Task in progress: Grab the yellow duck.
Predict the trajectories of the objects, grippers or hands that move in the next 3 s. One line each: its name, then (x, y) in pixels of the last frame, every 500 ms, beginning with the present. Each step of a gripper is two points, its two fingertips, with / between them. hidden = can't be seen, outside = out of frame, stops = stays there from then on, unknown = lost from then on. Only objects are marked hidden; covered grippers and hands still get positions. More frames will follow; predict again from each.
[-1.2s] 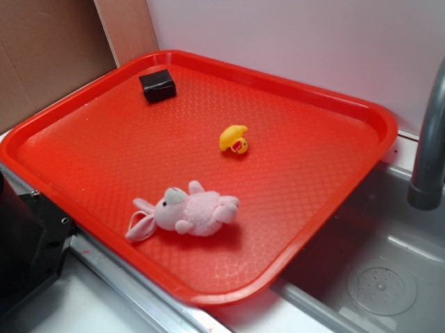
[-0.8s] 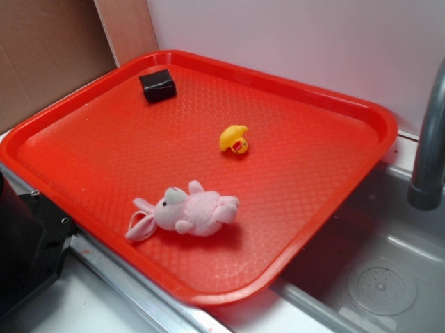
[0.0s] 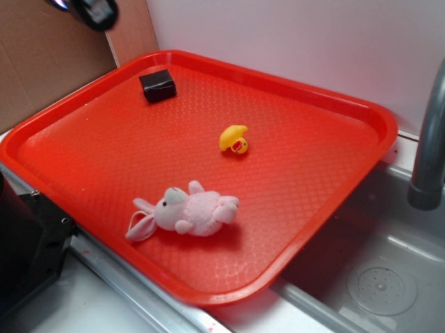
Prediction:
yellow rubber duck: (234, 139) (234, 139) (234, 139) (234, 139) (208, 111) (175, 75) (156, 53)
robot's right gripper: (85, 10)/(115, 24) (169, 70)/(202, 90) (206, 108)/(235, 133) (232, 127)/(257, 154) (234, 134)/(251, 152) (210, 118)/(227, 131) (122, 35)/(147, 42)

